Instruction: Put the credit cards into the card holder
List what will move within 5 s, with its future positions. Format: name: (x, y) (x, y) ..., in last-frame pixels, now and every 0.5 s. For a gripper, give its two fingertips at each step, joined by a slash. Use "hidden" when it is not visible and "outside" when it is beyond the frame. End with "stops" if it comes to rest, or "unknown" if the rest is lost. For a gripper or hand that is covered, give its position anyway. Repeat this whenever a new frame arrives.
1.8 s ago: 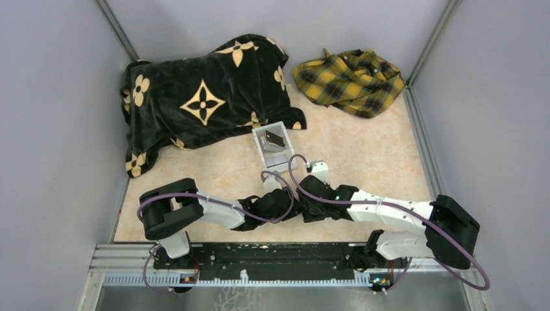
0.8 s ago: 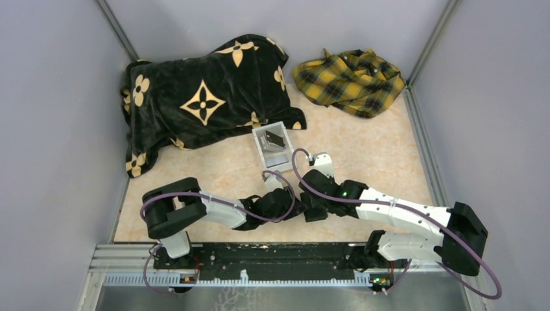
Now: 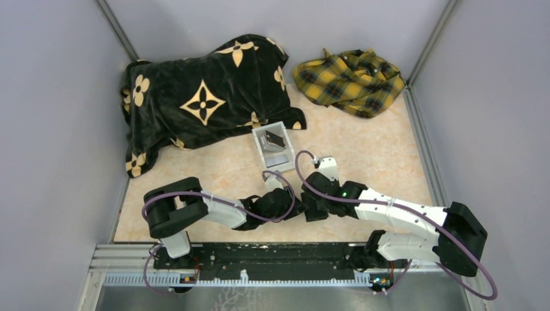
robot's right gripper: (323, 198)/(328, 197) (325, 198)/(327, 197) (325, 199)/(325, 199) (324, 200)/(324, 200) (322, 200)/(322, 200) (320, 200)/(320, 200) (319, 200)/(320, 200) (318, 200)/(318, 200) (317, 201)/(317, 201) (310, 200)/(310, 200) (309, 202)/(310, 202)

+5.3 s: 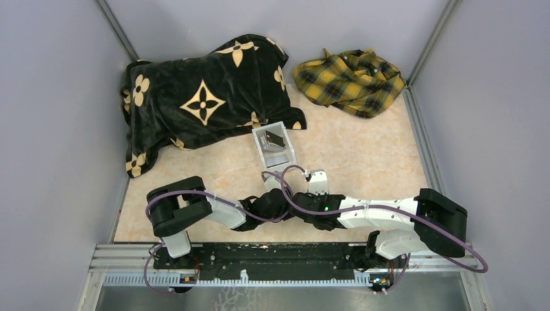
robot's right gripper: (317, 207)/(317, 207) (322, 208)/(328, 207) (325, 206)/(333, 205) (330, 207)/(334, 207) (331, 210)/(332, 210) (331, 210)/(331, 210) (325, 206)/(325, 206) stops

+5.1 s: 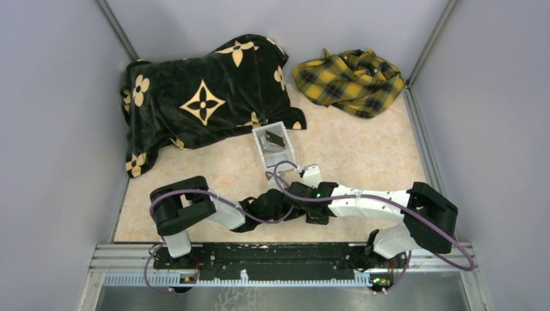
robot's right gripper: (320, 206)/(320, 206) (312, 198)/(312, 198) stops

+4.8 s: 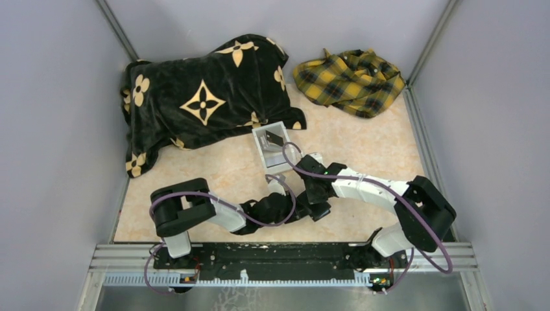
black card holder: (314, 205) (314, 205) (314, 205) (313, 197) stops
robot's left gripper: (305, 212)/(309, 211) (305, 212)/(308, 211) (304, 212)/(311, 210) (294, 209)/(303, 206) (291, 209)/(300, 206) (286, 207)/(296, 205) (285, 207)/(295, 205) (291, 205)/(300, 203) (286, 205)/(296, 203) (283, 203)/(294, 201) (289, 195)/(299, 193)
robot's right gripper: (316, 200)/(316, 200) (313, 203)/(313, 203) (308, 200)/(313, 199) (304, 189)/(309, 188) (309, 186)/(309, 186) (316, 184)/(316, 185) (311, 178)/(311, 178) (309, 189)/(309, 189) (307, 158)/(307, 158) (330, 173)/(331, 174) (331, 186)/(331, 186)

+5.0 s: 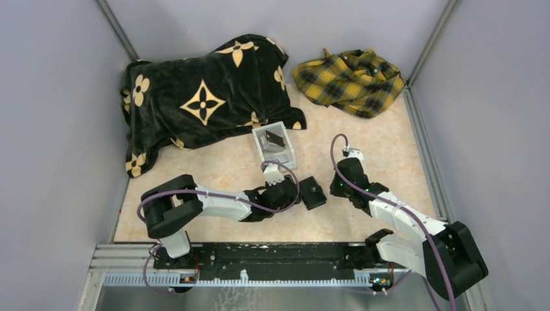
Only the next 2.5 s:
robot's left gripper: (290, 195)/(299, 193) (289, 196)/(294, 195) (292, 194)/(294, 193) (290, 195)/(292, 194) (253, 199)/(270, 194) (221, 160)/(244, 154)
robot's right gripper: (331, 186)/(331, 186) (328, 193)/(328, 193) (322, 198)/(322, 198) (321, 199)/(321, 199) (327, 189)/(337, 189) (343, 148)/(364, 154)

